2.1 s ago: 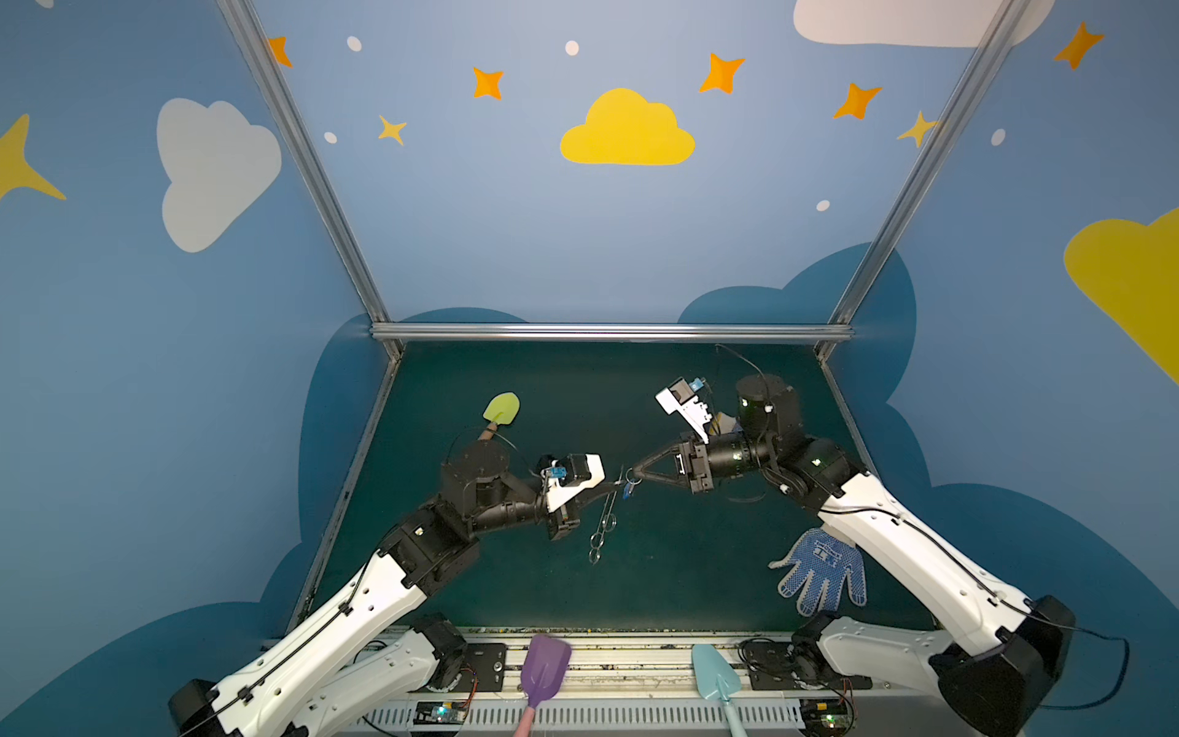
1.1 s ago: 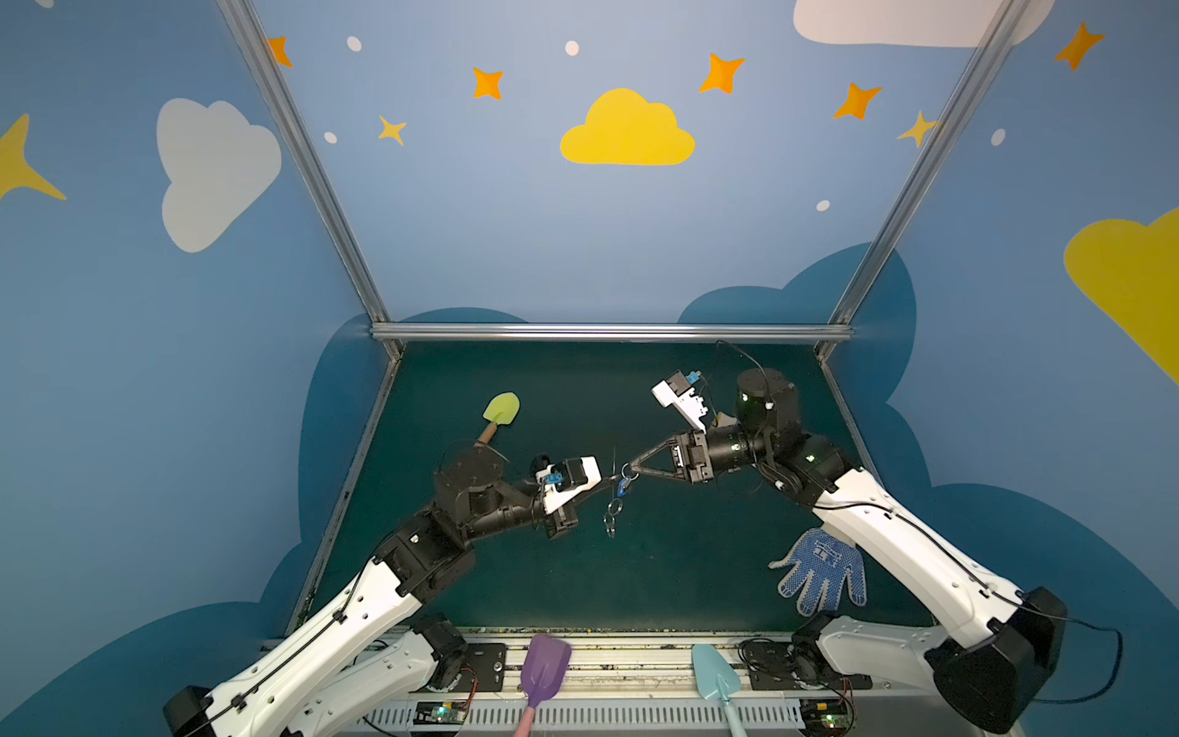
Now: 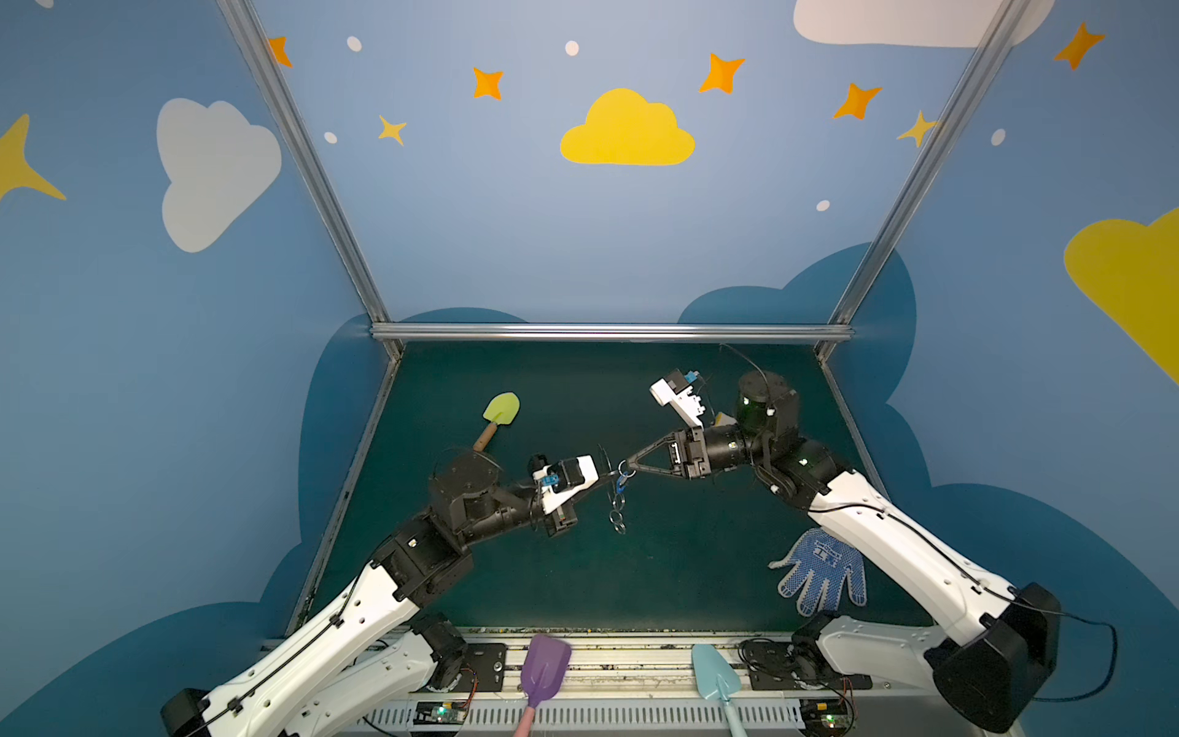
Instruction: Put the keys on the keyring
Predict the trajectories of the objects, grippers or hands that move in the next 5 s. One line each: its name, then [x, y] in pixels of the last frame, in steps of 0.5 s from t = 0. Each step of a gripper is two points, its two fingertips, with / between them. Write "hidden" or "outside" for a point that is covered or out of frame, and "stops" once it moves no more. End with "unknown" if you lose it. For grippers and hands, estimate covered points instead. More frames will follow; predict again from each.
left gripper: [610, 475]/[610, 481] [608, 474]/[608, 479] [610, 472]/[610, 477] [608, 470]/[610, 476] [612, 467]/[613, 473] [620, 464]/[621, 470] [624, 461]/[625, 467] [622, 457]/[624, 462] [620, 454]/[622, 460] [608, 450]/[614, 461] [590, 450]/[601, 464]

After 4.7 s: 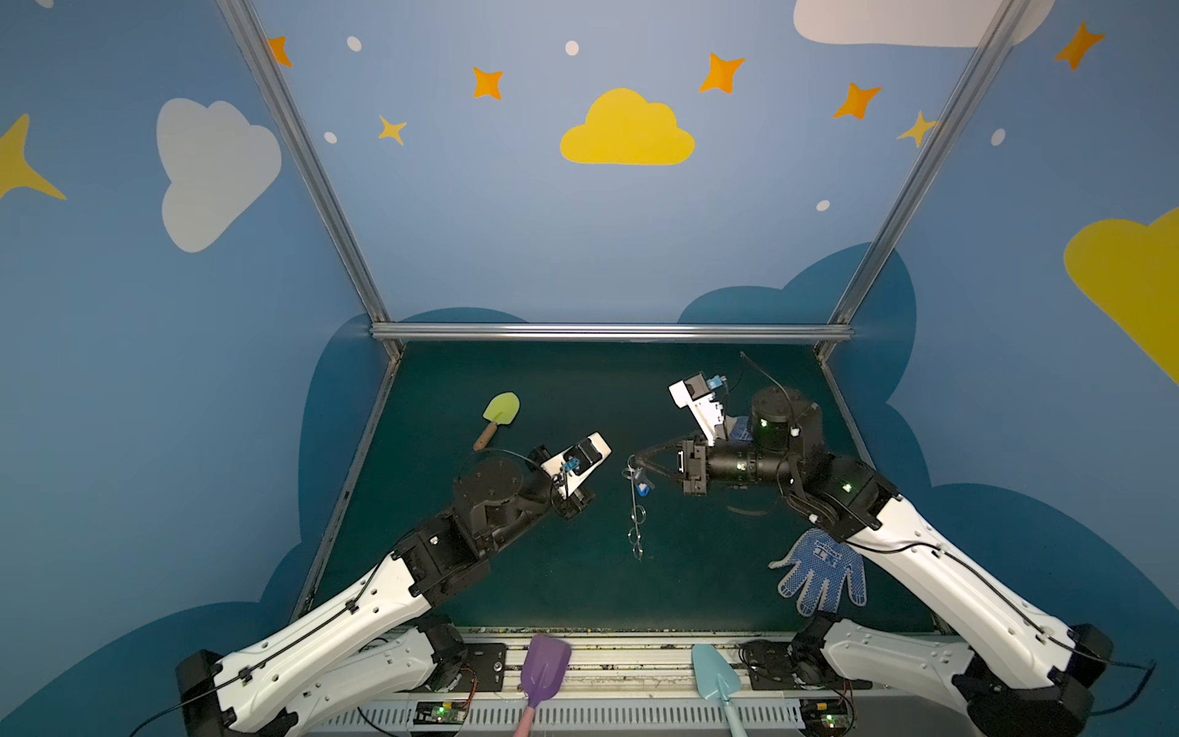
metal plate with keyrings: [634, 507] [634, 483] [628, 477] [628, 477] [634, 476] [640, 474] [645, 467] [648, 463] [643, 464] stops
blue-headed key: [643, 485] [641, 483] [641, 474] [643, 471] [647, 468] [652, 463] stops
left gripper: [601, 448]/[610, 462] [582, 451]/[595, 464] [608, 457]/[628, 481] [625, 454]/[641, 479] [635, 449]/[647, 466] [641, 448]/[650, 462] [643, 449]/[652, 466] [638, 446]/[648, 463] [606, 431]/[615, 440] [601, 434]/[605, 439] [599, 432]/[602, 437]
right gripper: [634, 455]/[634, 461] [637, 453]/[637, 459] [641, 446]/[641, 451] [643, 443]/[643, 449] [644, 441]/[644, 447] stops

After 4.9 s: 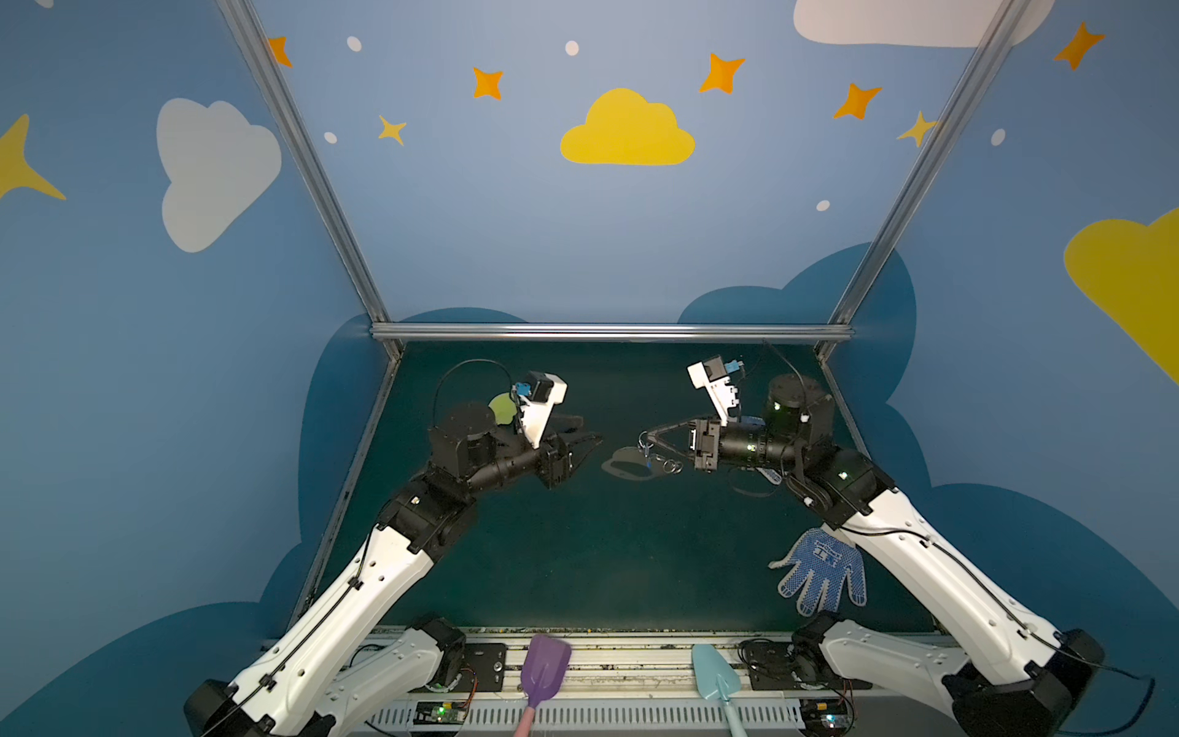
metal plate with keyrings: [637, 461] [634, 470] [630, 479] [638, 474] [640, 477] [638, 477] [636, 482] stops
left gripper: [599, 435]/[602, 440] [601, 418]/[602, 424] [626, 439]/[626, 444] [638, 445]/[638, 451] [644, 450]/[644, 455] [642, 450]/[642, 455] [637, 443]/[637, 450] [640, 446]/[640, 455] stops

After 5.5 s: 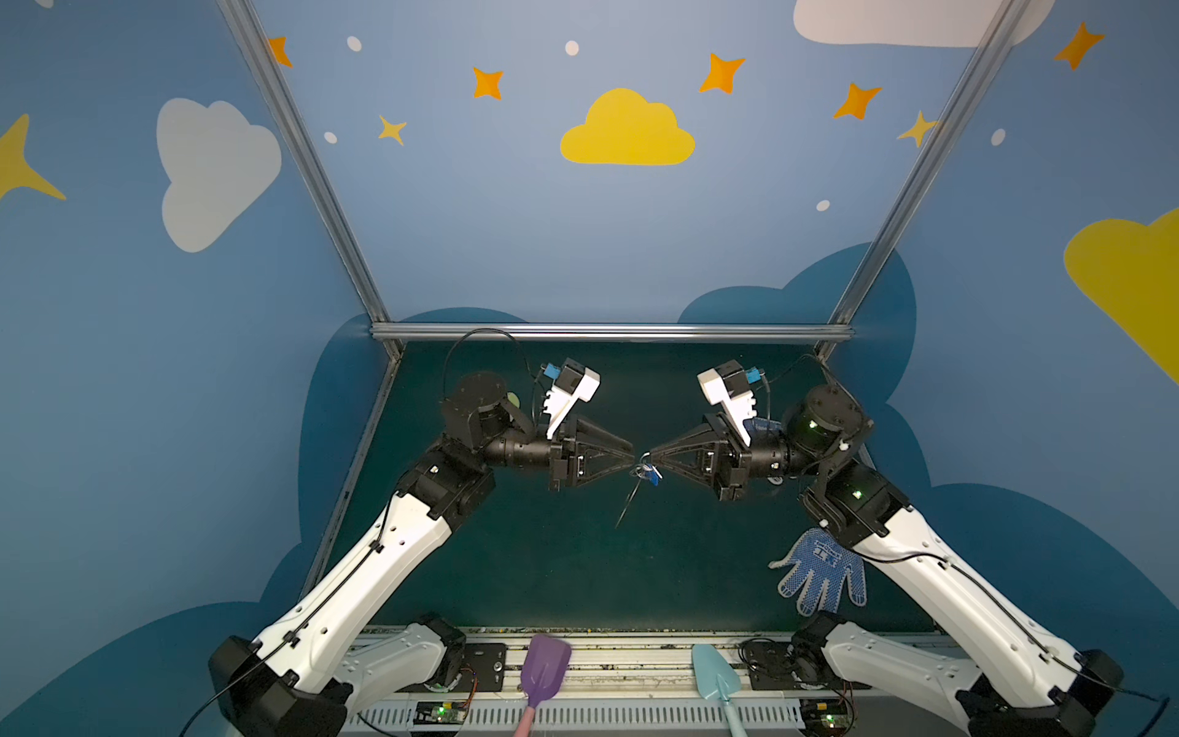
blue-headed key: [652, 475] [652, 470] [651, 473] [647, 471] [651, 474] [650, 477] [650, 476] [647, 467] [641, 455] stops
right gripper: [648, 451]/[648, 457] [647, 445]/[647, 451] [645, 446]/[645, 453] [649, 444]/[649, 450] [650, 450]/[650, 455] [646, 451]/[646, 457] [646, 447]/[646, 454] [650, 442]/[650, 450] [647, 440]/[647, 461] [650, 423]/[650, 441] [635, 430]/[635, 437]

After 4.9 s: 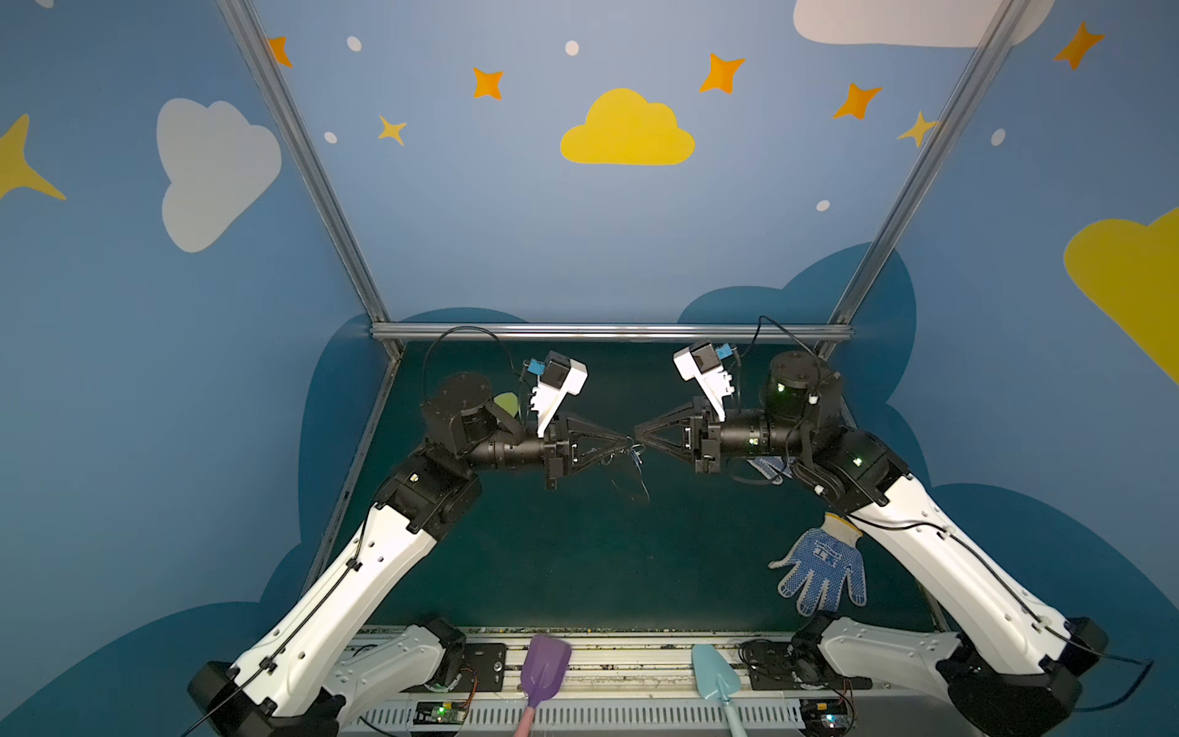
metal plate with keyrings: [628, 472] [625, 472] [623, 472] [622, 474] [621, 476] [627, 493] [629, 500] [630, 502] [632, 503] [623, 504] [619, 499]
blue-headed key: [637, 453] hidden hidden hidden hidden hidden [639, 490] [638, 493] [637, 496] [632, 492] [626, 487]
left gripper: [632, 440]/[632, 446] [626, 439]/[626, 444] [626, 439]/[626, 444] [623, 437]/[624, 445] [618, 430]/[619, 452] [607, 430]/[612, 450] [613, 456]/[614, 473] [624, 476]/[623, 488] [626, 478]/[624, 487] [622, 470]/[621, 479] [621, 461]/[620, 469]
right gripper: [636, 429]/[636, 437] [634, 433]/[634, 440] [637, 432]/[637, 443] [628, 438]/[628, 445] [627, 442]/[627, 448] [627, 461]/[627, 466] [628, 472]/[628, 478] [630, 477]/[630, 482] [631, 479]/[631, 485] [635, 464]/[631, 479] [630, 464]/[628, 476]

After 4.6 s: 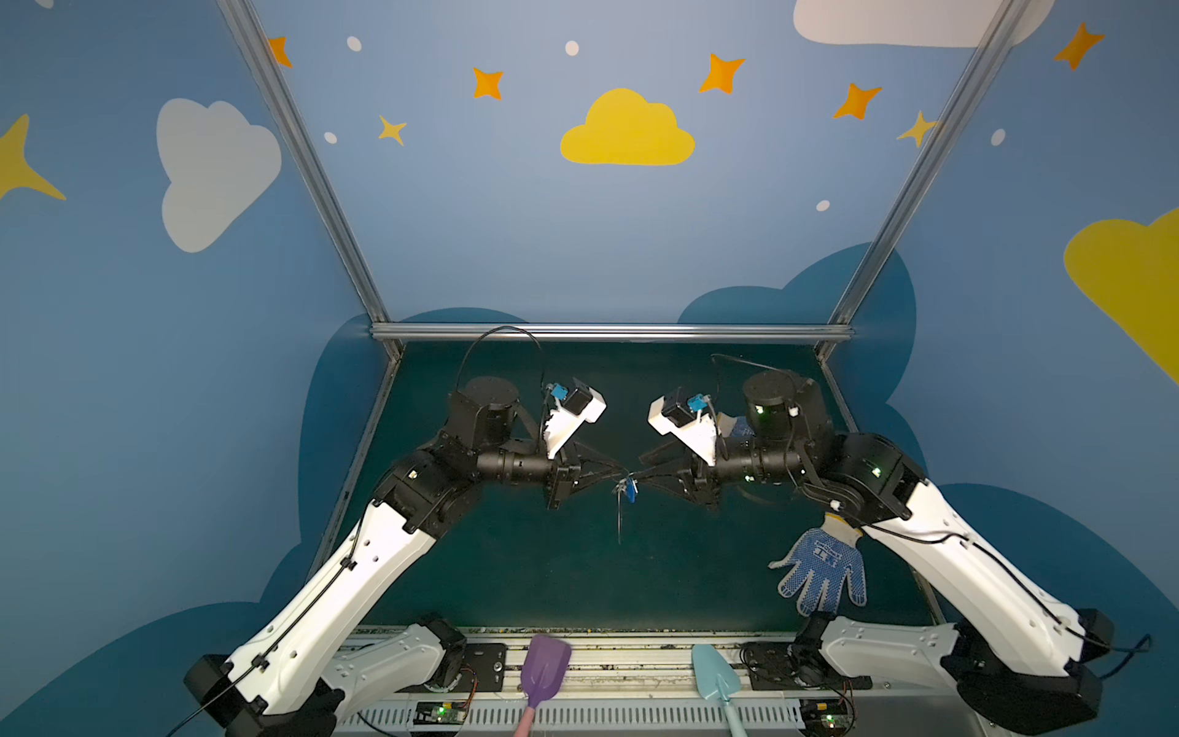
metal plate with keyrings: [619, 505] [619, 497] [617, 492] [614, 487] [613, 490] [619, 489] [637, 489] [629, 504] [627, 515] stops
left gripper: [621, 466]/[621, 475] [621, 460]/[619, 467] [621, 454]/[619, 465] [619, 450]/[617, 464] [618, 447]/[617, 462] [611, 445]/[613, 463] [599, 447]/[609, 470] [614, 466]/[619, 486] [630, 481]/[627, 494] stops
right gripper: [637, 457]/[632, 477] [628, 467]/[627, 476] [623, 462]/[625, 477] [624, 446]/[621, 461] [618, 452]/[618, 462] [621, 456]/[621, 463] [637, 463]/[637, 470] [635, 477]/[635, 483] stops

